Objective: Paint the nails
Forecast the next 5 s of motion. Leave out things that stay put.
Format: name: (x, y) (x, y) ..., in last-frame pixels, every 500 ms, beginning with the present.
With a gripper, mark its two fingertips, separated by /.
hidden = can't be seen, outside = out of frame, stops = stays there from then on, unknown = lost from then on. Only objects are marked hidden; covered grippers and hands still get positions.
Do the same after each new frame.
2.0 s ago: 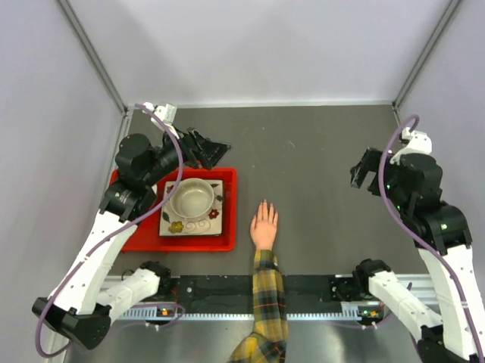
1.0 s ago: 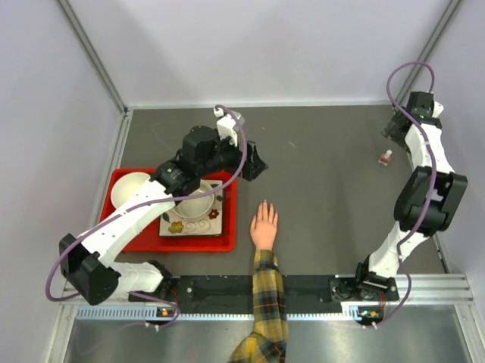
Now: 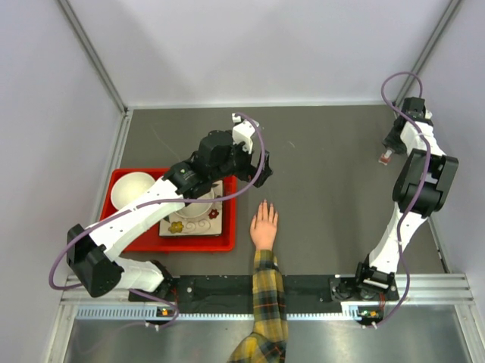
pink nail polish bottle: (384, 160) (384, 160) (384, 160) (356, 158) (317, 155) (291, 171) (283, 181) (274, 191) (274, 189) (271, 188) (268, 190)
white nail polish cap with brush: (388, 154) (388, 154) (388, 154) (359, 152) (319, 149) (293, 164) (285, 175) (277, 184) (277, 183) (276, 182) (272, 184)
robot's left gripper: (249, 158)/(271, 171) (249, 158)/(271, 171) (249, 158)/(271, 171) (250, 159)/(273, 172) (258, 170)/(273, 190) (259, 176)/(268, 198) (265, 179)/(272, 200) (271, 181)/(277, 197) (274, 182)/(278, 195) (274, 181)/(279, 195) (276, 185)/(278, 190)
robot's right gripper: (389, 149)/(395, 153) (389, 150)/(395, 153) (387, 152)/(392, 155) (386, 153)/(389, 154) (324, 136)/(327, 136) (281, 179)/(283, 178) (276, 181)/(279, 181) (275, 179)/(277, 179) (275, 178)/(277, 178) stops

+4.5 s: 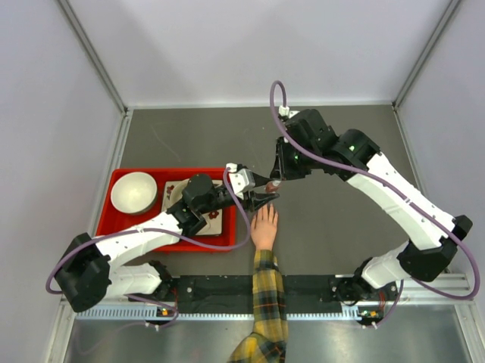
pink nail polish bottle: (271, 188) (268, 190) (264, 190) (249, 172) (242, 162) (242, 162) (244, 167) (240, 168) (234, 164) (229, 161) (228, 158)
white nail polish cap with brush: (276, 181) (272, 184) (267, 184) (252, 163) (244, 152) (243, 152) hidden hidden hidden hidden hidden
robot's left gripper: (274, 181)/(279, 195) (276, 185)/(278, 190) (269, 191)/(271, 198) (254, 169)/(258, 173) (247, 161)/(252, 164) (247, 160)/(252, 163) (249, 164)/(253, 167) (259, 206)/(257, 213) (243, 174)/(246, 181) (235, 157)/(240, 161) (232, 153)/(238, 157)
robot's right gripper: (274, 176)/(276, 176) (273, 176)/(275, 175) (268, 181)/(287, 173) (252, 159)/(263, 158) (245, 152)/(254, 151) (241, 152)/(248, 151) (245, 155)/(247, 155) (248, 197)/(248, 195) (232, 175)/(243, 160) (230, 146)/(242, 143) (229, 144)/(233, 142)

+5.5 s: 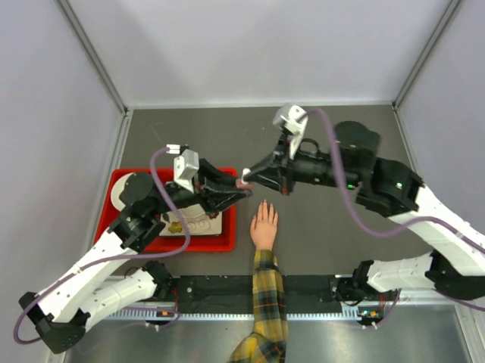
pink nail polish bottle: (243, 185) (237, 192) (233, 172) (236, 185) (235, 191) (229, 181) (226, 164) (225, 168) (232, 192) (231, 181) (224, 163)
white nail polish cap with brush: (246, 175) (242, 191) hidden hidden (236, 181) (232, 170) (228, 154) hidden (233, 182) hidden (227, 151)
robot's left gripper: (250, 184)/(252, 191) (247, 185)/(248, 192) (240, 164)/(243, 170) (240, 168)/(244, 174) (245, 195)/(245, 203) (237, 171)/(241, 178) (230, 160)/(235, 165) (230, 161)/(235, 166) (242, 192)/(243, 200) (240, 176)/(243, 183) (230, 159)/(235, 165)
robot's right gripper: (245, 174)/(245, 173) (227, 176)/(239, 158) (228, 152)/(240, 149) (231, 157)/(234, 156) (227, 194)/(226, 191) (217, 171)/(229, 156) (226, 150)/(235, 146) (225, 153)/(226, 152) (226, 190)/(226, 187) (217, 167)/(232, 152) (220, 152)/(232, 147)

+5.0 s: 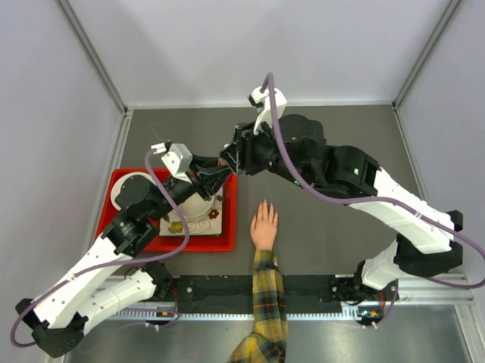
pink nail polish bottle: (224, 163) (224, 167) (233, 190) (229, 173) (223, 164) (222, 163) (234, 197) (232, 176) (227, 166) (224, 175) (229, 200)
white nail polish cap with brush: (227, 151) hidden (236, 178) (233, 160) (225, 153) hidden (235, 188) (234, 165) (232, 157) hidden (230, 195)
robot's left gripper: (231, 159)/(235, 165) (230, 163)/(234, 168) (243, 197)/(243, 205) (238, 168)/(241, 174) (227, 161)/(233, 166) (227, 162)/(232, 167) (243, 194)/(244, 202) (240, 177)/(243, 183) (232, 163)/(237, 168) (229, 163)/(234, 168) (240, 202)/(240, 210)
robot's right gripper: (222, 152)/(234, 147) (223, 152)/(225, 151) (227, 191)/(227, 189) (227, 163)/(244, 152) (228, 149)/(239, 145) (223, 151)/(225, 150) (232, 188)/(232, 187) (220, 177)/(231, 159) (226, 149)/(239, 143) (226, 156)/(227, 156) (228, 195)/(228, 194)

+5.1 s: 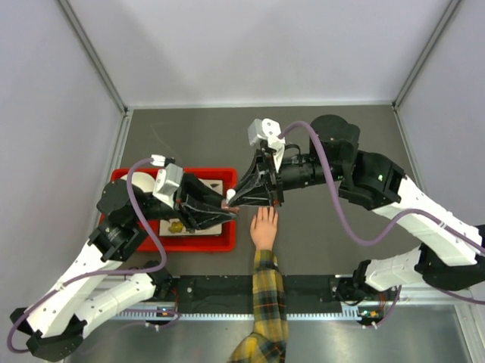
pink nail polish bottle: (230, 206) (226, 178) (224, 170) (228, 186) (232, 196) (228, 170) (228, 168) (227, 169) (230, 170) stops
white nail polish cap with brush: (230, 195) (231, 168) hidden hidden (236, 196) hidden (231, 160) hidden hidden hidden (233, 160)
robot's left gripper: (241, 206)/(241, 214) (237, 175)/(241, 182) (229, 168)/(234, 174) (234, 177)/(238, 183) (244, 200)/(245, 208) (234, 167)/(239, 173) (231, 166)/(236, 171) (231, 166)/(236, 171) (233, 167)/(237, 173) (233, 173)/(237, 178) (232, 173)/(237, 178)
robot's right gripper: (227, 199)/(227, 197) (222, 171)/(238, 154) (224, 159)/(234, 153) (229, 168)/(230, 167) (231, 200)/(232, 185) (229, 158)/(240, 150) (225, 157)/(237, 150) (226, 159)/(233, 154) (230, 156)/(233, 155) stops

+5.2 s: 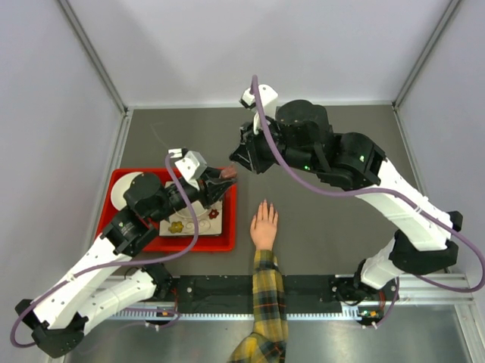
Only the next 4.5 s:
pink nail polish bottle: (228, 173) (222, 174) (214, 157) (217, 130) (217, 105) (205, 90) stops
white nail polish cap with brush: (233, 160) (242, 158) (259, 161) (269, 168) (270, 176) (268, 186) (267, 186) (266, 187) stops
robot's left gripper: (231, 173)/(236, 179) (226, 174)/(230, 179) (208, 157)/(214, 161) (221, 133)/(228, 136) (222, 104)/(229, 105) (205, 92)/(211, 93) (206, 91)/(212, 92) (210, 91)/(216, 93) stops
robot's right gripper: (233, 154)/(235, 152) (242, 151)/(244, 149) (268, 143)/(271, 143) (271, 166)/(273, 165) (272, 174)/(274, 174) (268, 184)/(269, 183) (265, 180)/(267, 180) (266, 185)/(267, 184) (265, 187)/(267, 187) (264, 188)/(266, 188)

